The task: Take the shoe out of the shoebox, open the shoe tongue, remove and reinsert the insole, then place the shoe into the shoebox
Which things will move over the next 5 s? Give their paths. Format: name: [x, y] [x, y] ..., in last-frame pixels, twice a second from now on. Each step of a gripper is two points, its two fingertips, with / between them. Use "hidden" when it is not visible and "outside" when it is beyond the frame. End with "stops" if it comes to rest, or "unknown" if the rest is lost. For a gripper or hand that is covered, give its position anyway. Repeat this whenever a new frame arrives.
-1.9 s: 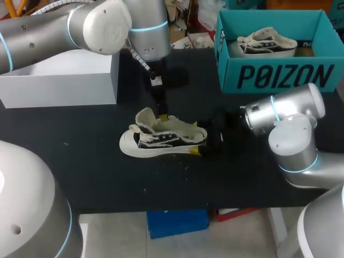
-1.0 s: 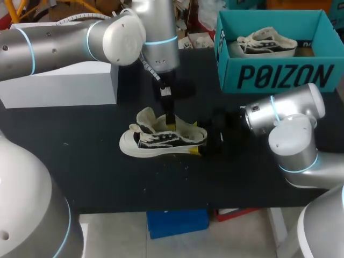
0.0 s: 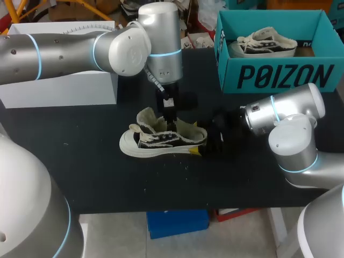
robot's left gripper: [175, 143]/[175, 143] [174, 143]/[174, 143] [173, 147]/[173, 147] [173, 150]/[173, 150] [173, 147]/[173, 151] [169, 141]/[172, 149] [168, 139]/[169, 148] [167, 138]/[169, 147] [166, 137]/[169, 145] [167, 142]/[168, 143] [168, 142]/[168, 143]

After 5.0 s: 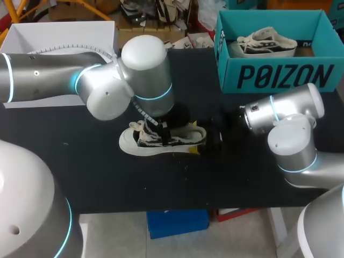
robot's left gripper: [168, 142]/[168, 143] [168, 144]/[168, 145] [168, 144]/[168, 144] [168, 143]/[168, 144] [170, 141]/[170, 142] [169, 143]/[169, 143] [171, 143]/[171, 143] [173, 142]/[173, 142] [174, 141]/[174, 141] [178, 137]/[177, 144] [180, 140]/[179, 150]

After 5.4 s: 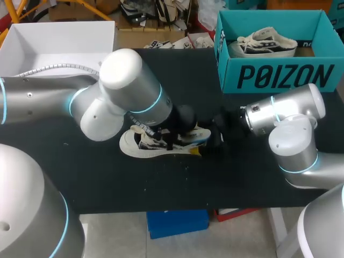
blue insole: [174, 140] [174, 138] [173, 137] [170, 136] [174, 124] [171, 104] [168, 100] [174, 94] [180, 85] [185, 75] [190, 66]
robot's left gripper: [184, 138]/[184, 148] [192, 134]/[192, 144] [194, 139]/[194, 142] [188, 140]/[187, 143] [194, 123]/[193, 126] [192, 91]/[192, 93] [185, 89]/[185, 91] [189, 77]/[189, 78] [193, 61]/[193, 61] [195, 45]/[195, 46] [198, 35]/[197, 36]

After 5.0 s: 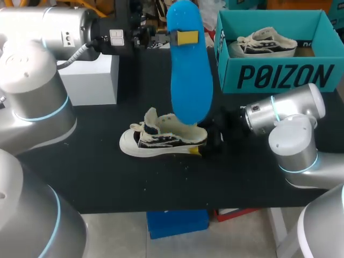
robot's right gripper: [188, 150]/[188, 133] [189, 151]/[188, 133] [193, 145]/[193, 125] [189, 142]/[189, 122] [188, 144]/[189, 123] [188, 145]/[187, 124] [183, 145]/[182, 125] [184, 146]/[182, 125] [185, 146]/[182, 125] [188, 148]/[186, 127] [192, 150]/[190, 128]

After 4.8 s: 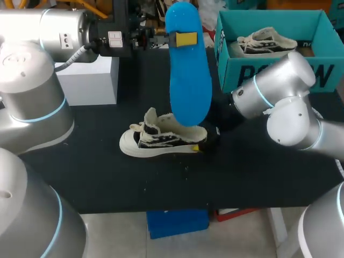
black and white canvas shoe: [163, 137] [163, 137] [163, 137] [163, 136] [163, 136] [163, 136] [163, 136] [163, 136] [163, 136] [163, 133] [166, 124]
robot's right gripper: [191, 150]/[189, 128] [192, 150]/[190, 129] [191, 152]/[189, 131] [197, 145]/[195, 124] [195, 132]/[194, 115] [184, 131]/[183, 116] [176, 130]/[175, 117] [168, 131]/[167, 119] [167, 128]/[167, 127] [167, 128]/[167, 127] [177, 108]/[177, 107]

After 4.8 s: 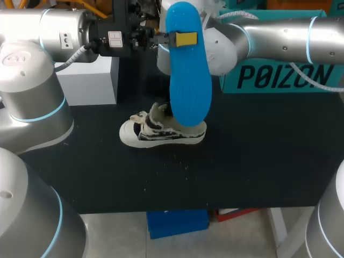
black and white canvas shoe: [162, 128] [171, 116] [178, 111] [173, 112] [169, 116] [167, 123] [170, 128] stops
robot's right gripper: [167, 119]/[167, 119] [184, 97]/[185, 97] [186, 103]/[187, 103] [183, 109]/[184, 108] [181, 116]/[181, 116] [178, 120]/[178, 120] [176, 124]/[178, 124] [167, 112]/[187, 118] [172, 106]/[196, 116] [175, 104]/[196, 115] [182, 99]/[198, 112]

